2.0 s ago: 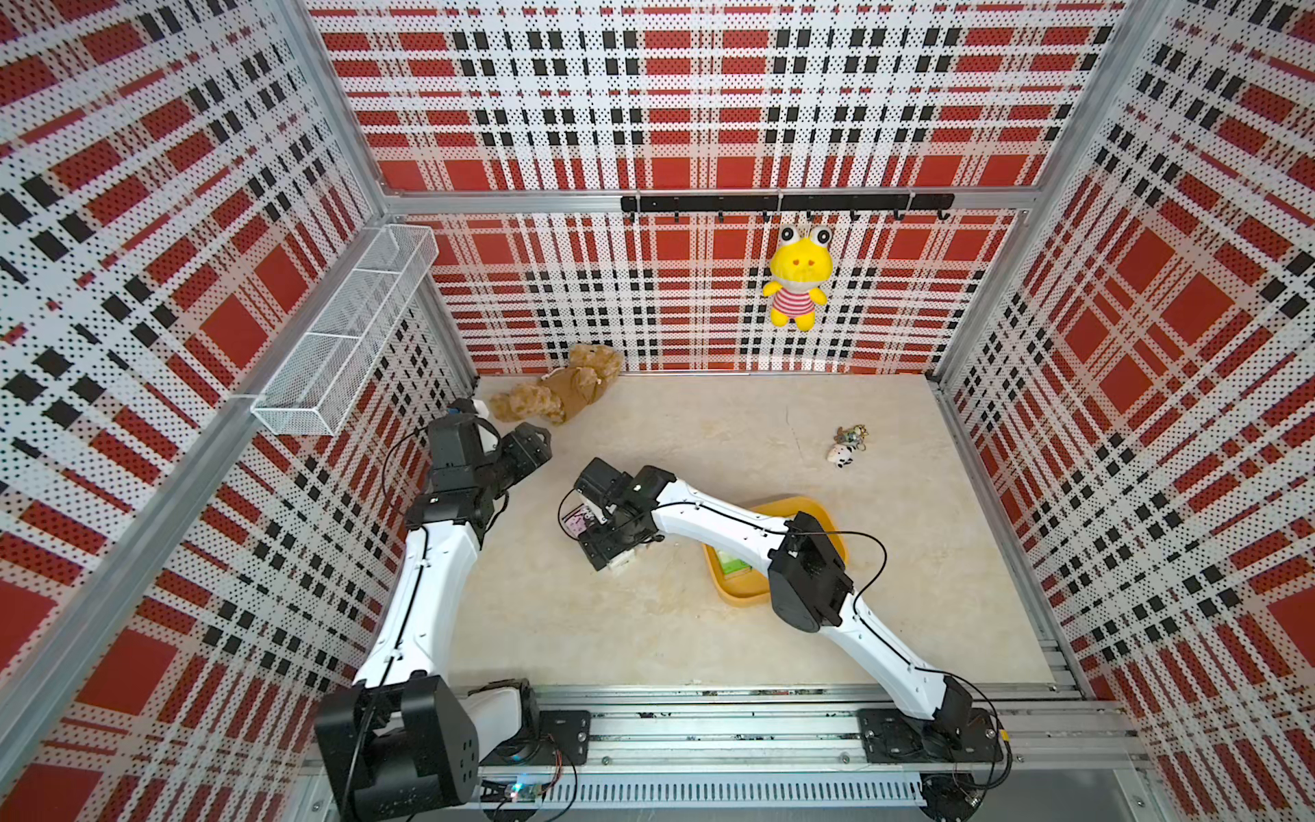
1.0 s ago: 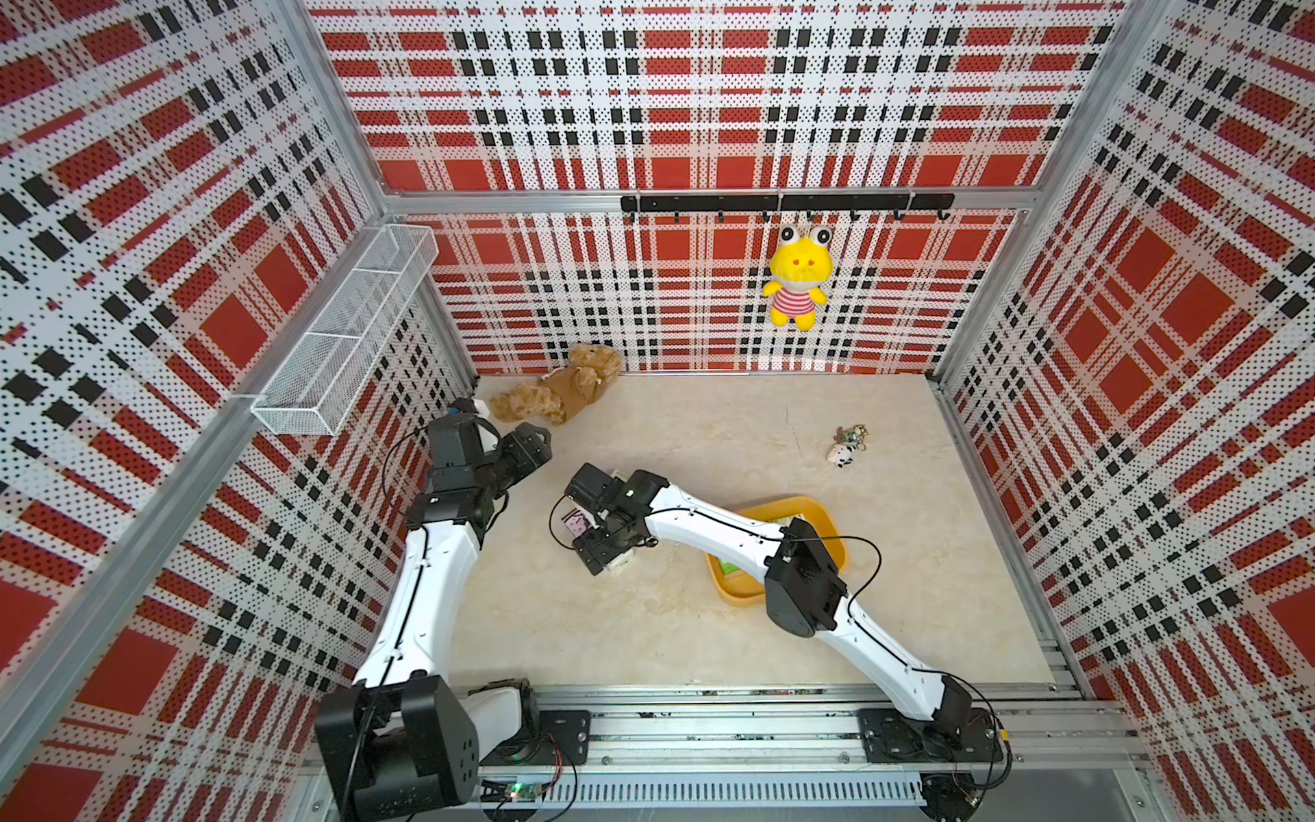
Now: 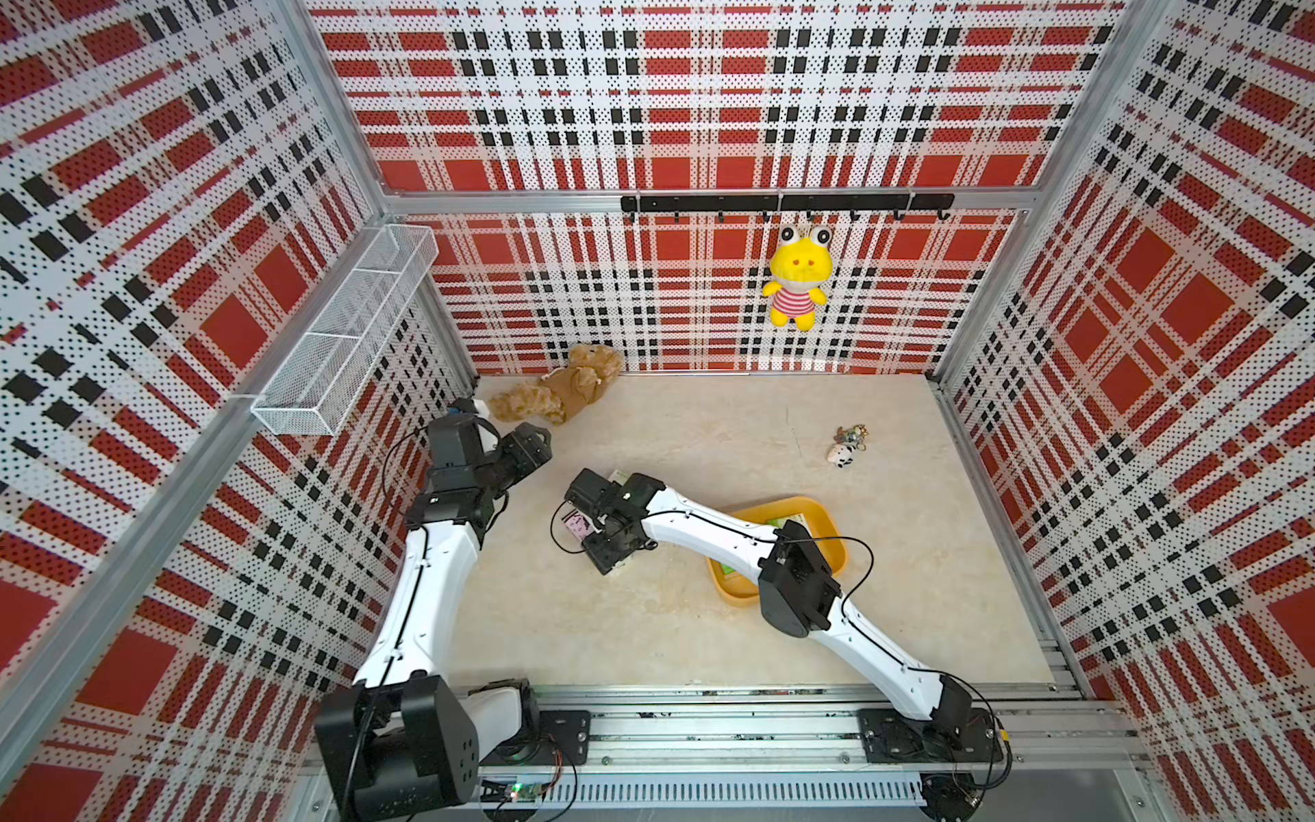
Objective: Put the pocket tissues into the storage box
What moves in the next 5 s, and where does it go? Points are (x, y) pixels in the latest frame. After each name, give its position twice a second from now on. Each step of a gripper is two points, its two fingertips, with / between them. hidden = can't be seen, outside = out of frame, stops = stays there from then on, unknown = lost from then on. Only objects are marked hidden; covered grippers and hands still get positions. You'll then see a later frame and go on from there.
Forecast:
green tissue pack: (618, 551) hidden (655, 514) (752, 503) (755, 530) (754, 549) (749, 566) (751, 578) stops
robot's right gripper: (597, 563)/(623, 544) (604, 565)/(619, 553) (659, 536)/(672, 523) (750, 526)/(760, 513) (767, 550)/(773, 535) (764, 573)/(769, 556) (760, 589)/(765, 559) (743, 579)/(756, 542) (692, 513)/(717, 485) (637, 525)/(668, 501) (627, 538)/(659, 511)

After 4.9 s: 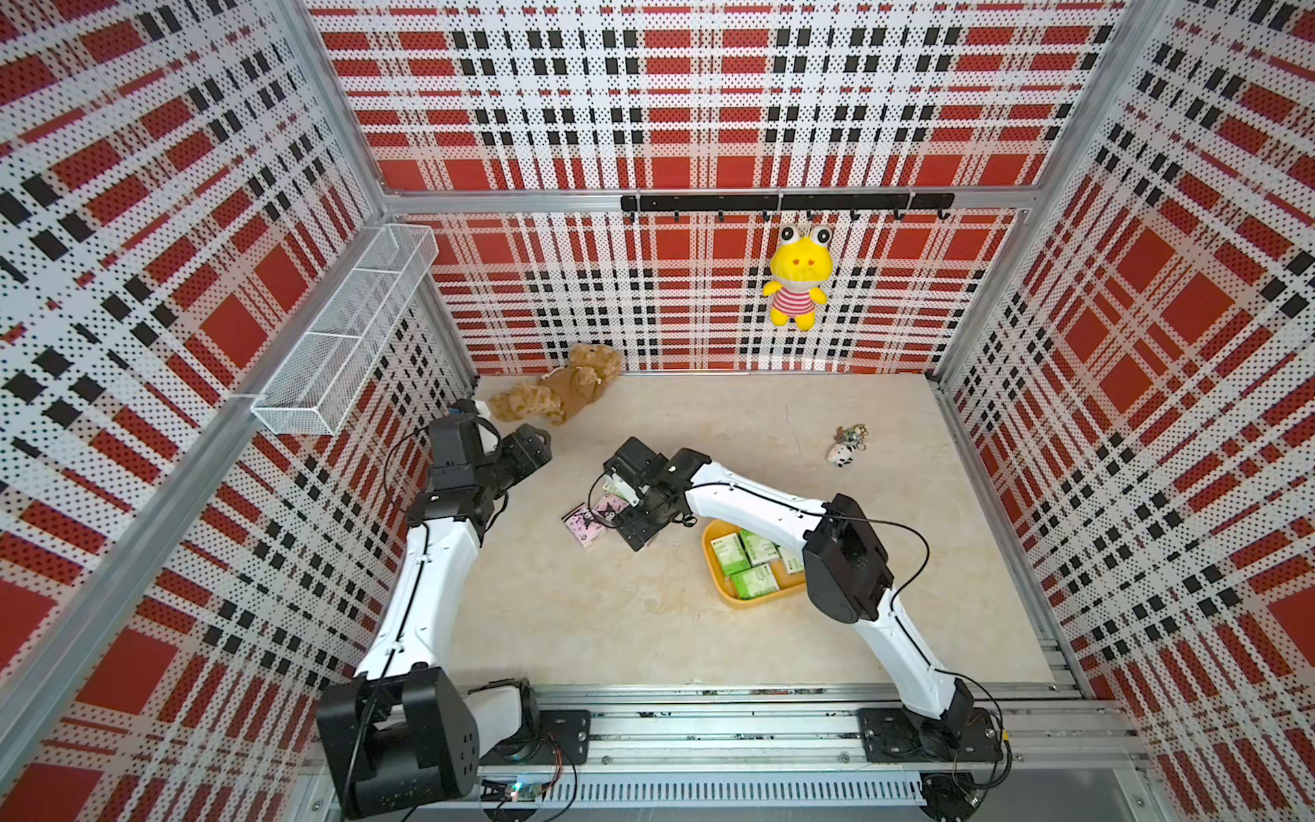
robot's left gripper: (516, 458)/(548, 436) (516, 459)/(548, 436) (516, 460)/(548, 438) (516, 460)/(548, 438) (516, 460)/(548, 438) (515, 460)/(548, 438) (515, 460)/(548, 438) (514, 454)/(546, 431) (544, 439)/(577, 419) (548, 455)/(582, 435) (547, 461)/(581, 441)
robot's right gripper: (626, 537)/(658, 511) (631, 542)/(663, 514) (632, 541)/(664, 511) (632, 540)/(664, 505) (635, 544)/(662, 506) (635, 549)/(661, 512) (640, 544)/(659, 518) (640, 532)/(661, 509) (682, 520)/(709, 499) (731, 546)/(763, 530) (723, 555)/(757, 540)

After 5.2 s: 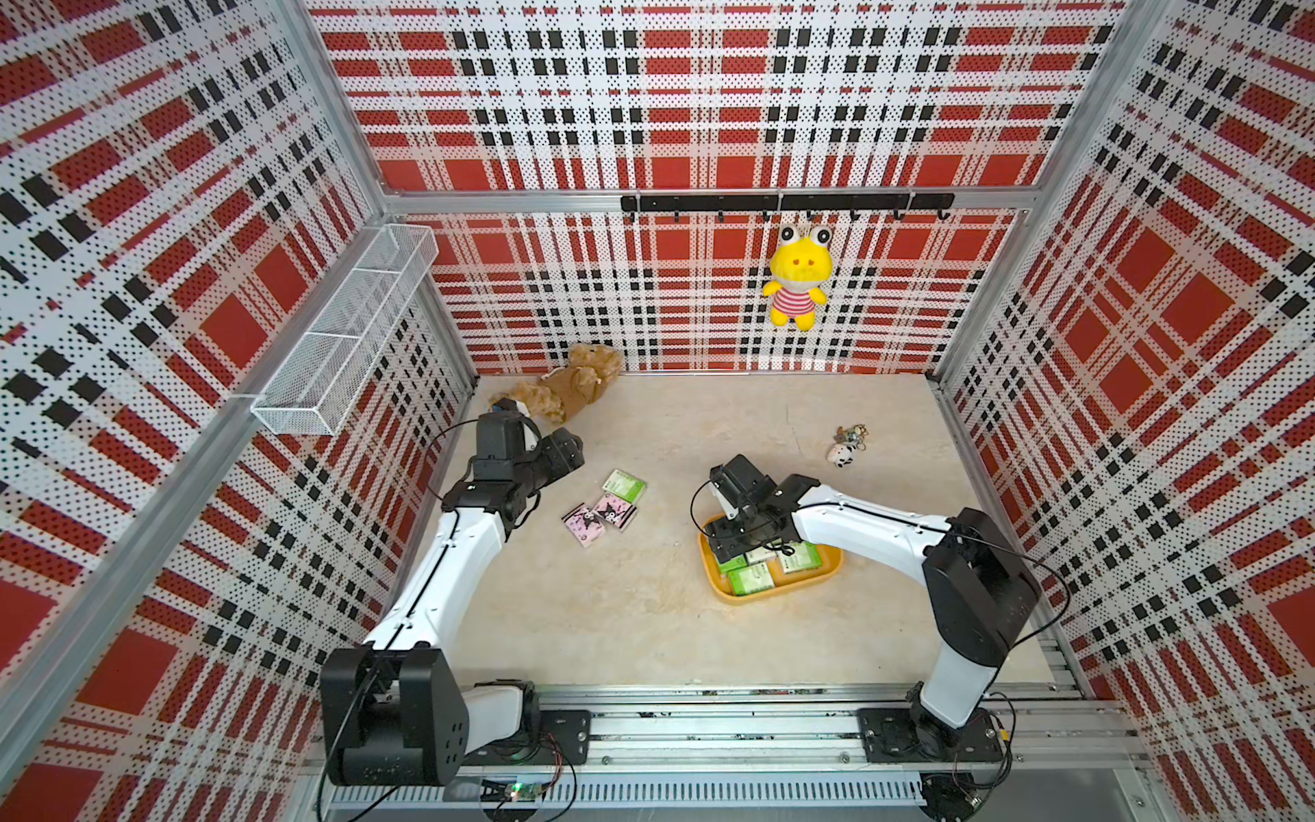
robot's left gripper: (546, 462)/(580, 442) (543, 467)/(576, 447) (541, 466)/(574, 445) (537, 467)/(569, 445) (529, 465)/(559, 441) stops
robot's right gripper: (712, 548)/(746, 533) (705, 552)/(742, 535) (703, 543)/(743, 523) (706, 495)/(750, 472) (632, 506)/(672, 479) (609, 523)/(645, 495) (610, 535)/(643, 506) (609, 535)/(639, 508) (608, 531)/(634, 508) stops

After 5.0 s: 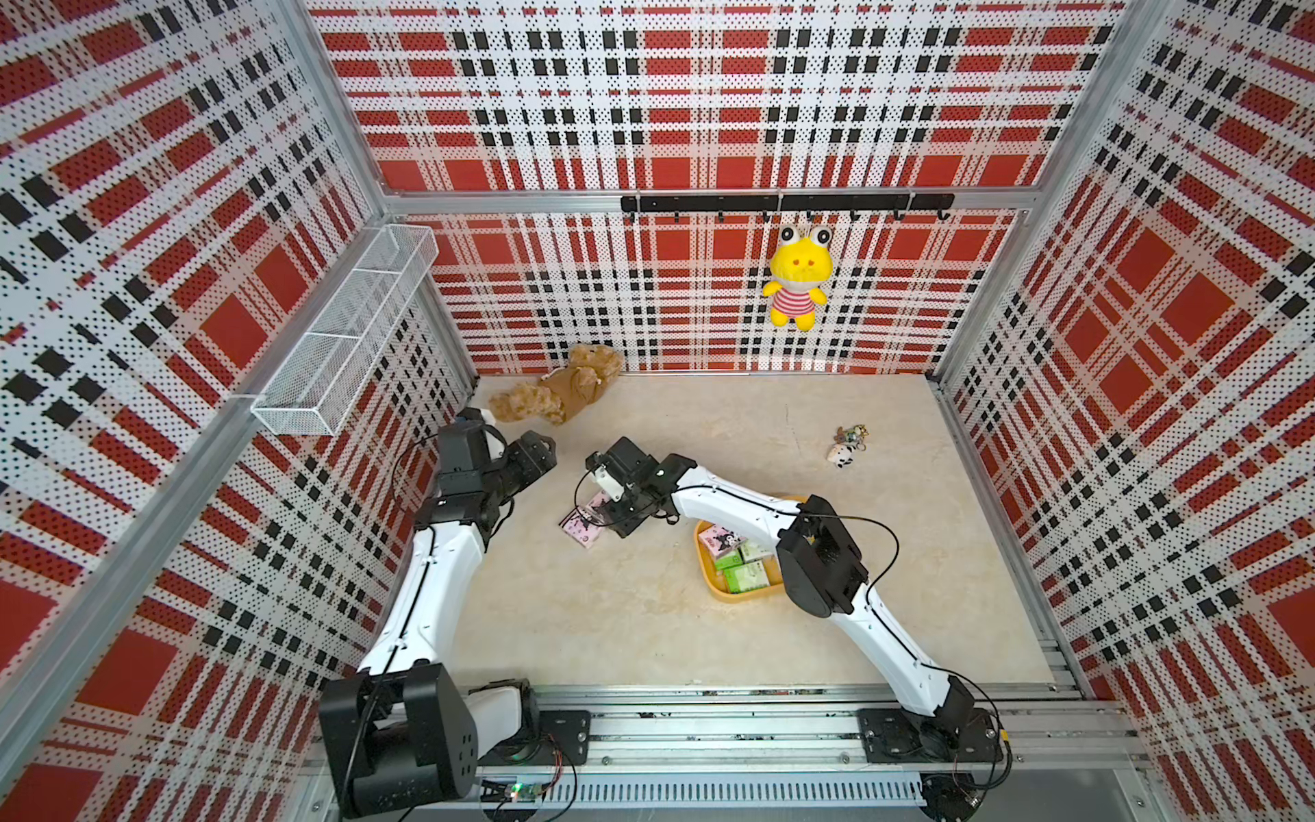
pink tissue pack: (610, 503) (651, 492) (719, 496) (774, 536) (769, 535) (759, 534) stops
robot's right gripper: (608, 524)/(626, 508) (632, 507)/(652, 493) (718, 518)/(741, 505) (770, 563)/(796, 554) (769, 558)/(795, 550) (756, 550)/(782, 543) (742, 556)/(775, 545) (733, 527)/(773, 513) (668, 496)/(714, 473) (613, 493)/(653, 467) (610, 502)/(648, 474)

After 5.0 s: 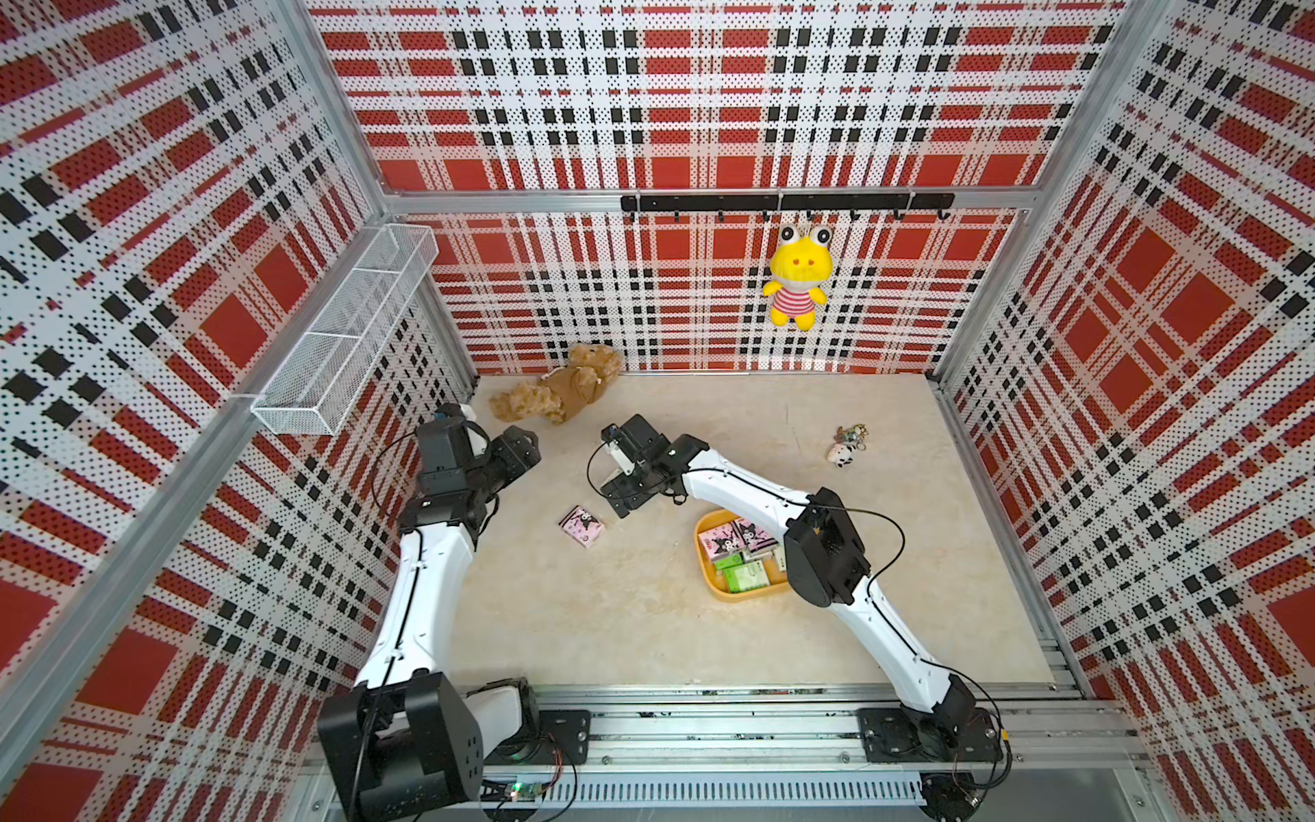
green tissue pack: hidden hidden (625, 487) (623, 484) (623, 478) (639, 466) (709, 464) (779, 503) (792, 527) stops
robot's right gripper: (610, 502)/(648, 474) (609, 501)/(645, 473) (613, 508)/(644, 483) (617, 509)/(642, 489) (619, 503)/(637, 490) (627, 481)/(645, 470) (711, 489)/(731, 479) (783, 535)/(806, 529) (794, 556)/(817, 551) (785, 552)/(808, 547) (774, 546)/(809, 538)

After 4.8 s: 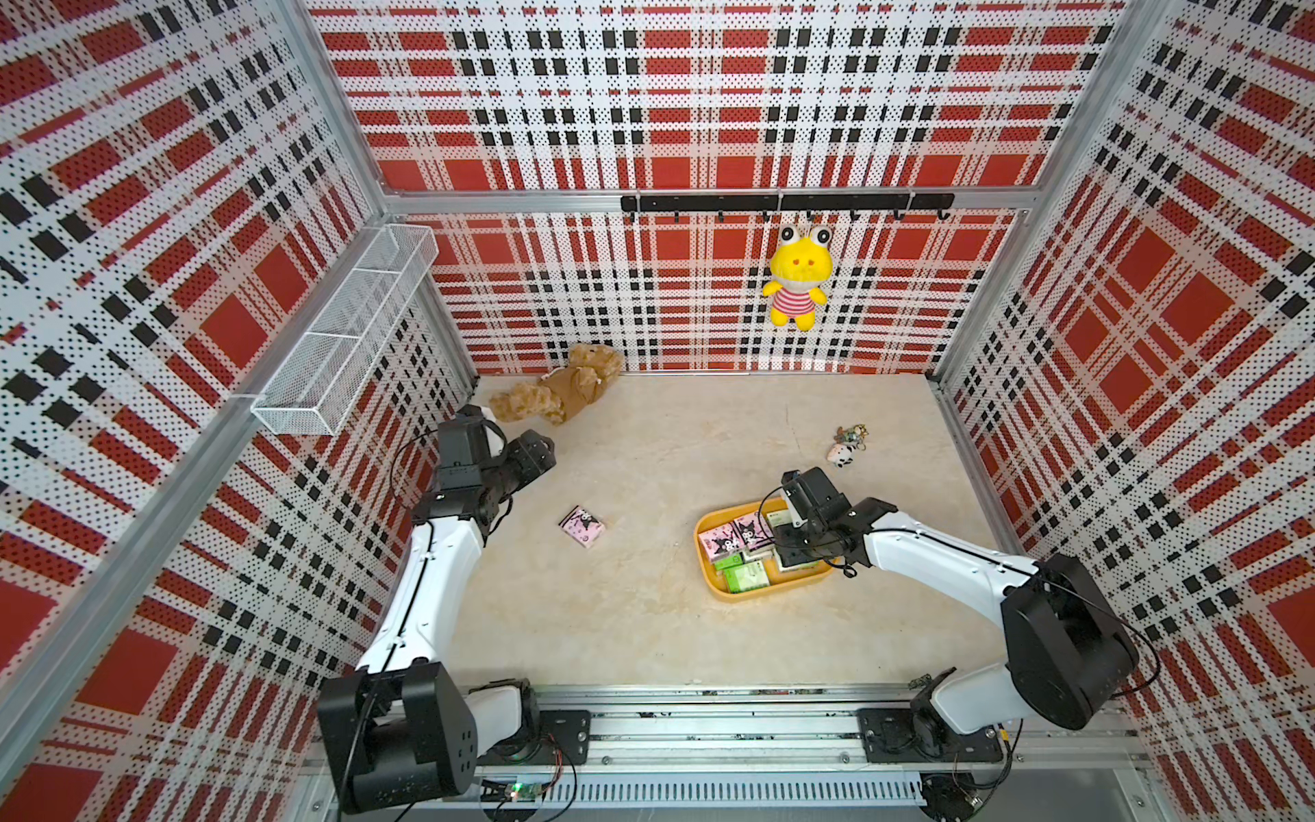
robot's left gripper: (520, 466)/(552, 443) (519, 466)/(551, 443) (514, 467)/(545, 442) (488, 471)/(519, 443) (489, 472)/(520, 445) (490, 473)/(521, 446) stops
robot's right gripper: (778, 547)/(806, 541) (772, 530)/(808, 522) (692, 511)/(729, 494) (586, 510)/(619, 487) (562, 537)/(595, 511) (562, 538)/(594, 513) (571, 547)/(602, 519) (578, 550)/(603, 528) (582, 546)/(599, 530) (595, 554)/(611, 539) (632, 537)/(649, 522)

